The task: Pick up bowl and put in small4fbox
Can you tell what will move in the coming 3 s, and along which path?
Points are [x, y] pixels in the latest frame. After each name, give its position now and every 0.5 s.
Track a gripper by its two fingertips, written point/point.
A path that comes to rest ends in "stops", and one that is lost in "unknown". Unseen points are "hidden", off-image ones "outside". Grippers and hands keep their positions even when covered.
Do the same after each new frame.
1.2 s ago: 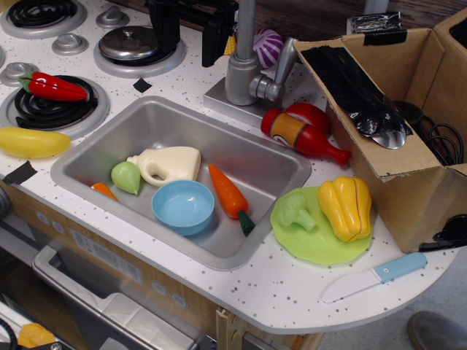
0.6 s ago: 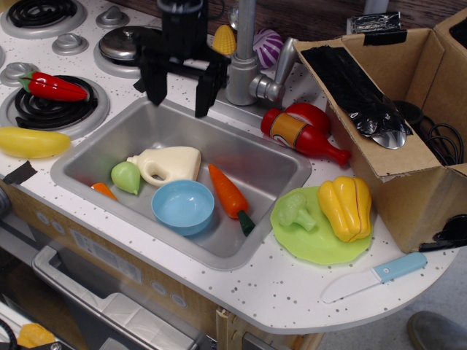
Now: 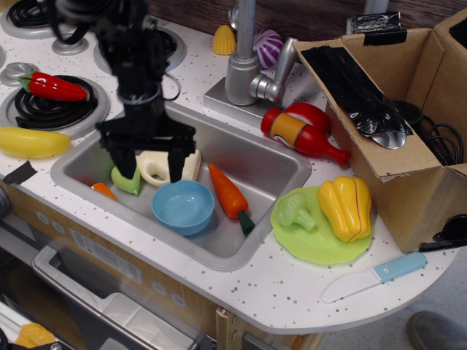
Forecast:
light blue bowl: [183, 208] [183, 208] [185, 209] [189, 175] [230, 120] [330, 69] [390, 38]
black gripper: [130, 179]/[175, 182] [137, 202]/[178, 205] [151, 217]/[176, 219] [156, 184]/[166, 184] [190, 128]/[200, 126] [282, 79]/[296, 73] [338, 50]/[353, 41]

